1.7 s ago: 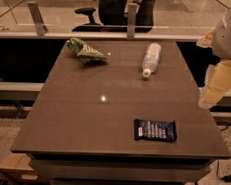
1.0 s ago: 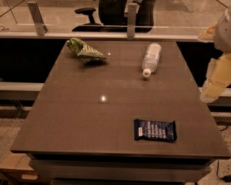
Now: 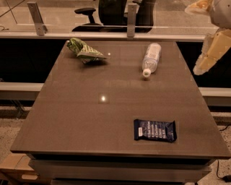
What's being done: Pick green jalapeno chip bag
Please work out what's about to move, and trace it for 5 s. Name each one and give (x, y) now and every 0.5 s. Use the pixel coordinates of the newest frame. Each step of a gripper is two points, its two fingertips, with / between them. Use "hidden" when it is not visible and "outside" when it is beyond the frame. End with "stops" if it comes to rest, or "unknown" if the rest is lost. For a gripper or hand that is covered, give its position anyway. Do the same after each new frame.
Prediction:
robot gripper with yellow fingers: (197, 72)/(187, 10) (180, 68)/(171, 6) (178, 66)/(170, 4) (175, 64)/(167, 2) (164, 59)/(157, 1) (150, 54)/(141, 0) (136, 51)/(121, 0) (124, 52)/(105, 3) (112, 57)/(95, 10) (102, 61)/(88, 18) (95, 65)/(86, 25)

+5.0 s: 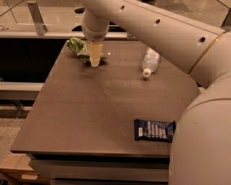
green jalapeno chip bag: (85, 51) (85, 51) (85, 51) (87, 51) (91, 51) (94, 51) (97, 49) (99, 44) (102, 37) (111, 24) (118, 13)
robot gripper with yellow fingers: (95, 65)/(86, 25) (90, 69)/(84, 32) (86, 69)/(84, 41) (86, 63)/(86, 47) (88, 59)/(90, 51) (91, 58)/(92, 50) (93, 55)/(94, 47) (96, 49)/(97, 41) (100, 39)/(101, 31) (106, 26)/(108, 18) (115, 14)/(117, 7)

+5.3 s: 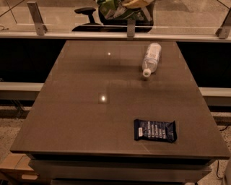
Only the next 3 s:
green jalapeno chip bag: (123, 8) (125, 2) (125, 0) (124, 0) (124, 0) (117, 2) (110, 4)
robot gripper with yellow fingers: (119, 8)/(121, 1) (122, 2)/(123, 0) (121, 0)/(123, 0) outside outside outside (108, 4)/(109, 0)

